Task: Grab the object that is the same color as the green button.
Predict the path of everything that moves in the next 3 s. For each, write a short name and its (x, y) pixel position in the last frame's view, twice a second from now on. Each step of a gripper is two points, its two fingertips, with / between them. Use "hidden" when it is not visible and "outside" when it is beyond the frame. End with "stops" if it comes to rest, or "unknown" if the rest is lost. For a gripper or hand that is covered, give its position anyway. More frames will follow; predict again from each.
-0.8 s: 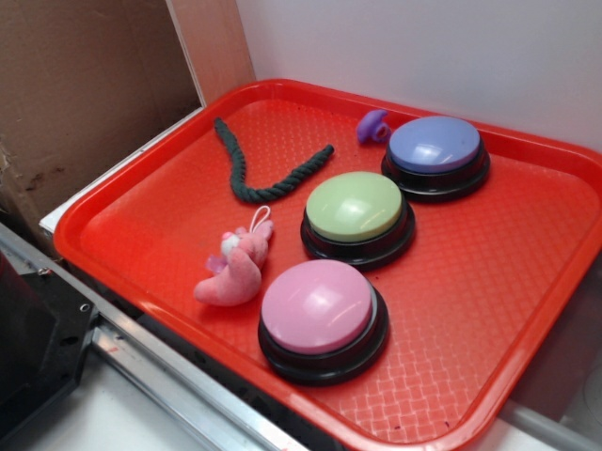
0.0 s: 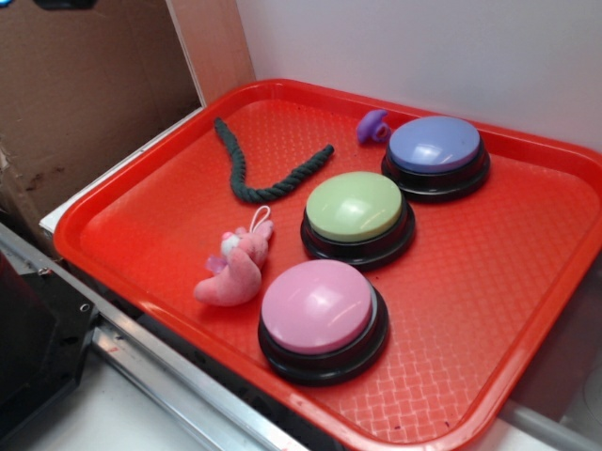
dark green rope: (262, 192) (262, 192) (262, 192) (264, 192) (264, 191) (242, 178) (188, 115)
robot's right gripper: outside (102, 70)/(180, 56) (194, 159)/(262, 142) (224, 193)/(285, 174) (240, 185)/(269, 174) (232, 171)/(250, 166) (183, 62)/(202, 58)

